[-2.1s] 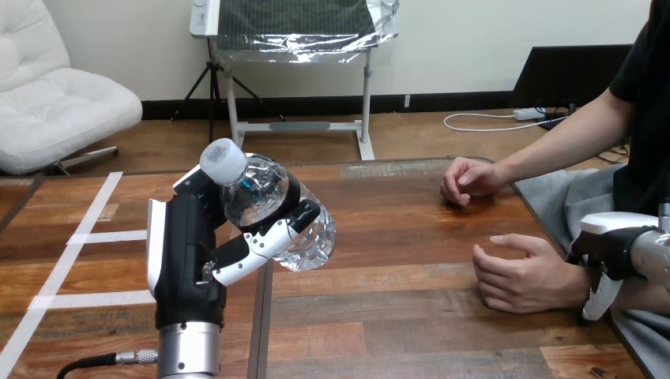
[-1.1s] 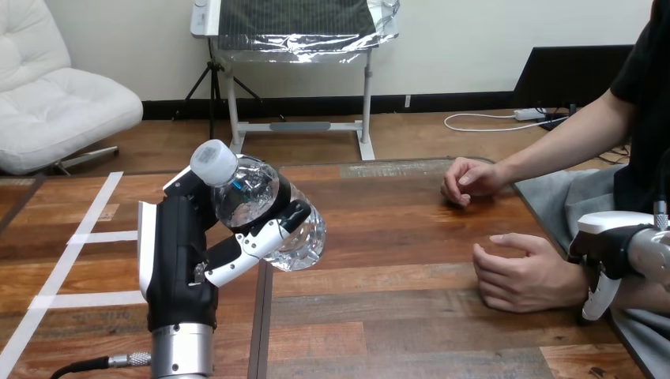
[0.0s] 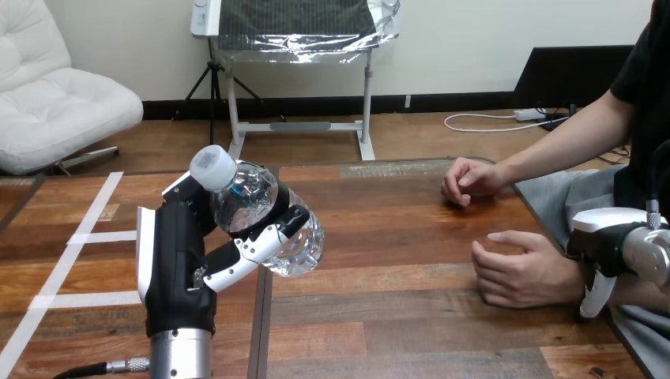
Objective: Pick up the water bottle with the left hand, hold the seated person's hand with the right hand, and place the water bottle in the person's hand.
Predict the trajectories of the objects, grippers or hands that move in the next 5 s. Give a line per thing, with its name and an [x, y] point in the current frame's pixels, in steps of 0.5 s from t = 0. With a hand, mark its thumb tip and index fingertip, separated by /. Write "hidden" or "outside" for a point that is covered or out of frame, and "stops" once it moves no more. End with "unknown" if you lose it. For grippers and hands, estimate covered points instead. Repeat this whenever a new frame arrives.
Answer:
clear water bottle: [263, 214] [263, 214] [263, 214] [262, 214] [262, 213] [262, 211] [266, 209] [272, 200] [286, 193] [307, 188] [329, 183]
left robot hand: [306, 213]/[253, 178] [306, 213]/[253, 178] [306, 213]/[253, 178] [305, 213]/[253, 178] [305, 212]/[252, 178] [305, 211]/[252, 177] [308, 208]/[256, 174] [315, 201]/[264, 165] [329, 196]/[280, 156] [351, 193]/[305, 150] [374, 190]/[331, 145]
right robot hand: [582, 317]/[563, 264] [578, 316]/[561, 261] [577, 314]/[561, 259] [576, 311]/[562, 258] [574, 308]/[562, 257] [571, 307]/[561, 257] [562, 307]/[556, 255] [550, 303]/[546, 249] [541, 294]/[538, 240] [535, 288]/[531, 232] [531, 284]/[526, 226]
human hand (nearer to camera) on the right: [489, 237]/[473, 243] [486, 227]/[471, 232] [485, 223]/[470, 228] [485, 224]/[470, 229] [486, 224]/[472, 229] [488, 226]/[473, 231] [492, 227]/[477, 233] [486, 223]/[471, 229] [481, 213]/[466, 218] [477, 205]/[464, 210] [470, 202]/[459, 206]

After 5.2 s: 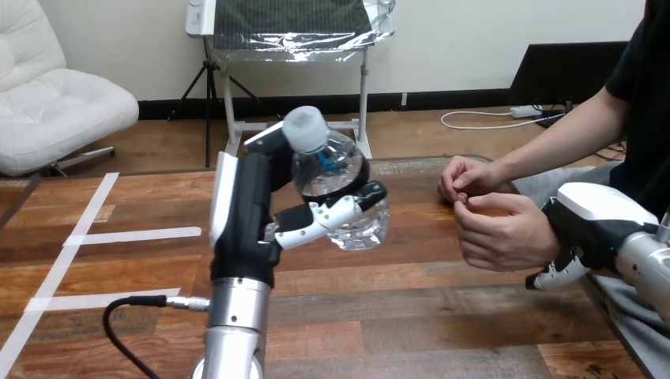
clear water bottle: [338, 181] [347, 183] [362, 188] [380, 191] [390, 189] [396, 188] [399, 189] [399, 189] [401, 188] stops
left robot hand: [383, 189]/[341, 143] [392, 193]/[351, 146] [406, 199]/[367, 150] [423, 202]/[386, 152] [435, 200]/[397, 148] [442, 201]/[404, 148] [445, 201]/[406, 148] [445, 201]/[406, 148] [448, 199]/[409, 146] [452, 198]/[412, 144] [454, 199]/[413, 144]
right robot hand: [529, 283]/[524, 223] [519, 273]/[514, 215] [505, 268]/[499, 207] [491, 264]/[484, 201] [480, 264]/[473, 197] [474, 262]/[468, 195] [473, 262]/[466, 195] [474, 262]/[467, 195] stops
human hand (nearer to camera) on the right: [468, 201]/[456, 204] [452, 211]/[433, 226] [431, 210]/[419, 245] [420, 201]/[419, 263] [416, 196]/[416, 272] [414, 196]/[405, 267] [411, 198]/[396, 256] [409, 200]/[388, 243] [409, 199]/[388, 239] [411, 198]/[392, 237] [412, 198]/[393, 237]

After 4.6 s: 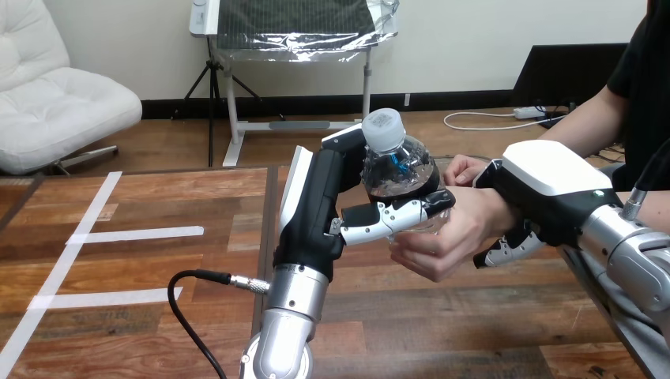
clear water bottle: [405, 185] [406, 186] [412, 184] [417, 182] [422, 180] [425, 183] [428, 191] [433, 200] [437, 209] [441, 217] [443, 221]
left robot hand: [453, 198]/[412, 143] [454, 199]/[414, 144] [464, 201]/[413, 130] [474, 203]/[413, 115] [478, 197]/[408, 99] [476, 192]/[406, 96] [475, 192]/[406, 96] [463, 191]/[393, 98] [436, 189]/[374, 103] [379, 185]/[347, 106] [328, 198]/[309, 105]
right robot hand: [476, 261]/[469, 195] [479, 262]/[471, 195] [486, 269]/[470, 192] [492, 276]/[469, 188] [495, 281]/[468, 186] [495, 282]/[468, 186] [494, 284]/[467, 188] [485, 273]/[466, 176] [469, 251]/[462, 159] [451, 204]/[461, 128] [452, 178]/[461, 98]
human hand (nearer to camera) on the right: [411, 198]/[393, 237] [412, 198]/[394, 237] [415, 200]/[396, 238] [418, 203]/[398, 239] [421, 204]/[400, 238] [424, 207]/[402, 239] [429, 212]/[405, 244] [436, 218]/[412, 249] [443, 225]/[419, 254] [449, 232]/[426, 260] [452, 237]/[428, 263]

